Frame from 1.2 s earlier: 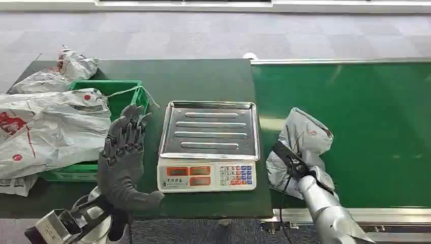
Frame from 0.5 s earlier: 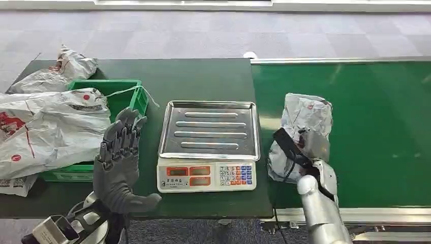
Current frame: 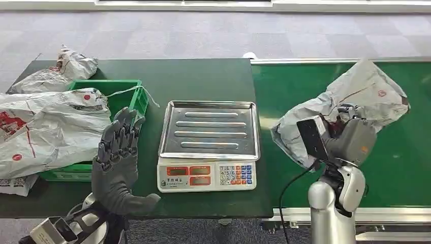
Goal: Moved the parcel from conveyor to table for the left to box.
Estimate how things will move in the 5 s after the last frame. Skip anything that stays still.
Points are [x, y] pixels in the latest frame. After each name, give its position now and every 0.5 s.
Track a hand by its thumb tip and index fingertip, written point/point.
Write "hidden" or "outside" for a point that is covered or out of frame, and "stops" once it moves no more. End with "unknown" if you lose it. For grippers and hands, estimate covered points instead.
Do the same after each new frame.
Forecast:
white plastic parcel with red print: [339, 112] [278, 96] [193, 109] [209, 132] [214, 142] [215, 142] [215, 142] [215, 142] [216, 142] [218, 146] [221, 150]
left robot hand: [159, 197]/[143, 118] [164, 191]/[150, 110] [168, 187]/[157, 105] [167, 185]/[154, 106] [171, 185]/[156, 107] [183, 177]/[162, 105] [196, 156]/[173, 97] [203, 133]/[197, 89] [217, 140]/[218, 107] [220, 140]/[222, 113] [224, 140]/[227, 119]
right robot hand: [335, 120]/[341, 107] [272, 107]/[280, 85] [195, 111]/[198, 89] [192, 107]/[203, 74] [196, 106]/[215, 68] [236, 101]/[281, 64] [324, 98]/[393, 83] [424, 112]/[430, 154] [395, 105]/[430, 133] [381, 102]/[430, 122] [367, 99]/[430, 110]

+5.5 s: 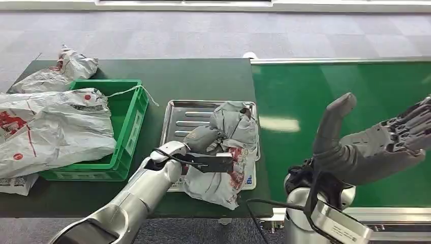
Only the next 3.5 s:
white plastic parcel with red print: [223, 154] [223, 157] [223, 154] [182, 129] [93, 89] [72, 104] [69, 110] [69, 111]
left robot hand: [228, 140]/[232, 125] [227, 140]/[229, 126] [225, 138]/[228, 125] [179, 119]/[178, 108] [89, 89]/[78, 78] [69, 103]/[55, 91] [60, 120]/[24, 90] [40, 131]/[5, 101]
right robot hand: [353, 96]/[430, 98] [354, 96]/[430, 99] [354, 96]/[430, 99] [363, 98]/[430, 109] [382, 102]/[430, 128] [380, 102]/[430, 127] [379, 102]/[430, 127] [375, 100]/[430, 120]

